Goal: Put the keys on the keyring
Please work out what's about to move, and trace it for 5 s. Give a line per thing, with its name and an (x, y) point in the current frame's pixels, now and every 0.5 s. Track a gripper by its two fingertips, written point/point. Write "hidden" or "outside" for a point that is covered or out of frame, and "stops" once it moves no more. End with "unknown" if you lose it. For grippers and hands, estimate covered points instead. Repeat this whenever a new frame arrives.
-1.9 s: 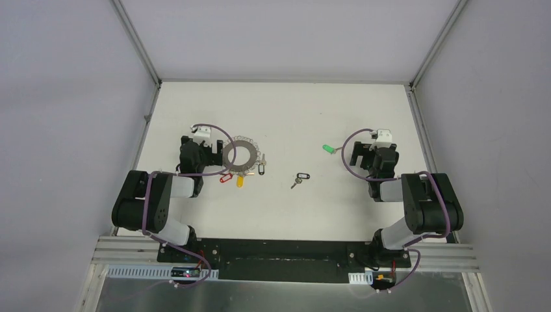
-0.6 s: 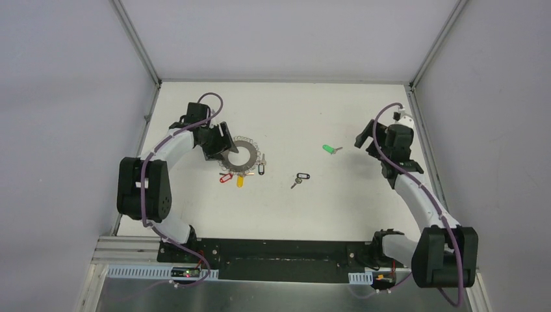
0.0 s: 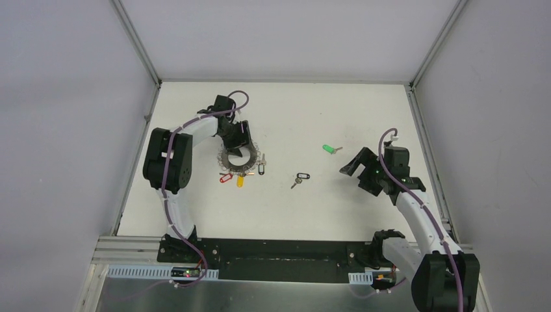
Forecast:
metal keyring disc with tagged keys: (239, 156) (246, 161) (259, 184) (259, 184) (259, 184) (259, 184) (259, 184) (259, 184) (261, 188) (263, 192) (265, 196)
key with black tag: (300, 179) (300, 179) (300, 179) (300, 179) (302, 180) (303, 180) (304, 180) (313, 176) hidden hidden hidden
robot's left gripper: (244, 154)/(256, 149) (256, 164)/(267, 161) (257, 190)/(270, 186) (252, 180)/(264, 175) (246, 187)/(259, 182) (238, 195)/(250, 189) (231, 190)/(243, 183) (229, 192)/(242, 186) (245, 181)/(257, 178) (264, 186)/(275, 185) (270, 202)/(282, 201)
robot's right gripper: (341, 170)/(358, 184) (331, 172)/(347, 185) (313, 173)/(329, 182) (285, 174)/(296, 175) (290, 170)/(301, 172) (304, 173)/(316, 174) (285, 187)/(290, 187) (302, 178)/(308, 179) (300, 182)/(308, 183) (300, 188)/(309, 190) (298, 186)/(310, 188)

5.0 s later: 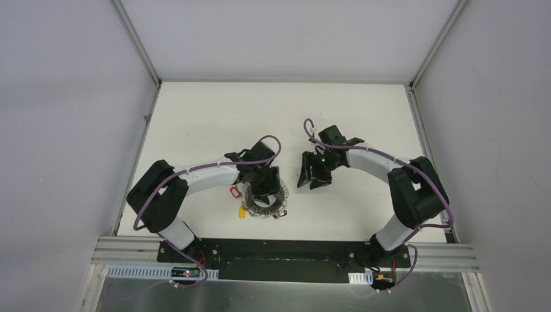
robot's left gripper: (270, 201)/(282, 200) (267, 181)/(277, 178) (246, 185)/(256, 180) (241, 190)/(251, 185) (238, 191)/(249, 187) (240, 190)/(250, 186) (241, 191)/(251, 188) (240, 193)/(250, 189) (242, 188)/(252, 185) (260, 193)/(269, 192) (281, 186)/(289, 186)
robot's right gripper: (298, 186)/(310, 187) (289, 177)/(298, 178) (284, 177)/(289, 178) (282, 179)/(286, 180) (280, 180)/(282, 180) (281, 176)/(285, 177) (283, 184)/(291, 185) (282, 197)/(288, 198) (275, 199)/(281, 200) (291, 190)/(298, 194) (298, 192)/(305, 196)

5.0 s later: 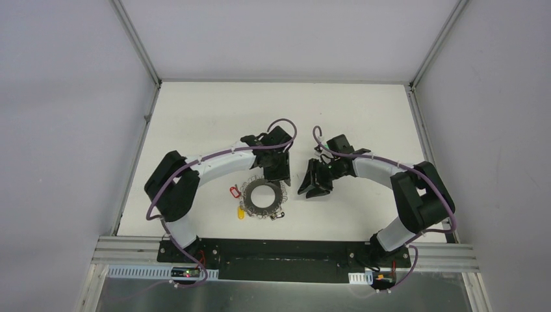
robot's left gripper: (281, 185)/(289, 185) (281, 181)/(287, 182) (278, 182)/(282, 183) (281, 184)/(286, 186) (273, 195)/(279, 197) (278, 195)/(284, 197) (253, 189)/(261, 186) (239, 192)/(249, 185) stops
robot's right gripper: (298, 192)/(306, 196) (300, 193)/(307, 197) (301, 194)/(308, 198) (301, 194)/(308, 198) (302, 196)/(309, 199) (297, 197)/(305, 198) (284, 192)/(290, 191) (275, 200)/(280, 199) stops

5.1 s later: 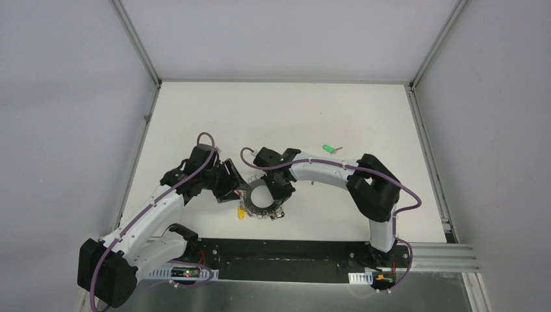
metal keyring disc with tagged keys: (263, 196) (264, 196) (269, 190) (280, 187) (283, 192) (273, 190) (274, 189) (279, 190) (277, 190) (275, 189) (272, 189)
robot's left gripper: (241, 195)/(251, 188) (238, 189)/(249, 183) (233, 167)/(245, 166) (252, 159)/(260, 167) (272, 168)/(274, 179) (270, 178)/(271, 185) (271, 180)/(272, 184) (272, 180)/(273, 183) (274, 179)/(275, 184) (275, 182)/(275, 182) (272, 180)/(272, 180)
robot's right gripper: (279, 204)/(280, 203) (279, 201)/(280, 201) (273, 178)/(274, 178) (281, 179)/(281, 179) (280, 180)/(280, 180) (274, 181)/(274, 181) (272, 181)/(272, 181) (272, 181)/(272, 181) (271, 182)/(271, 182) (272, 181)/(272, 180) (273, 191)/(273, 165)

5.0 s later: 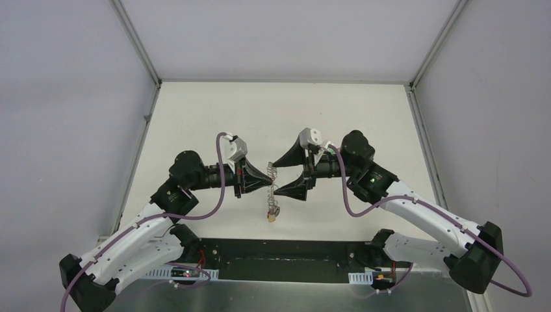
robot's left gripper: (273, 180)/(273, 180) (260, 180)/(260, 180) (264, 177)/(264, 178) (272, 172)/(272, 172) (267, 171)/(267, 171) (266, 171)/(266, 171) (265, 173)/(265, 174) (268, 175)/(268, 175) stops
robot's right gripper: (273, 191)/(272, 166) (281, 190)/(284, 159) (283, 195)/(285, 165) (282, 194)/(288, 169) (289, 171)/(299, 156) (306, 159)/(324, 162) (318, 161)/(334, 168) (328, 148)/(336, 152) (332, 147)/(337, 149) stops

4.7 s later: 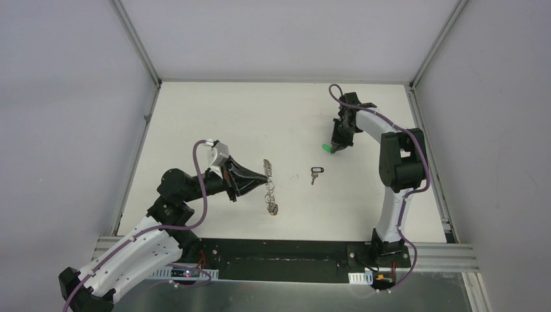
key with green tag: (331, 148) (329, 147) (328, 145) (324, 146) (309, 160) (288, 181) (282, 186) (278, 190) (279, 190) (279, 188) (278, 185)
robot's right gripper: (333, 151)/(333, 151) (334, 141)/(334, 141) (330, 129)/(330, 129) (330, 136)/(330, 136) (305, 160)/(305, 160) (289, 176)/(289, 176) (281, 184)/(281, 184) (276, 183)/(276, 182) (275, 180)/(275, 180) stops

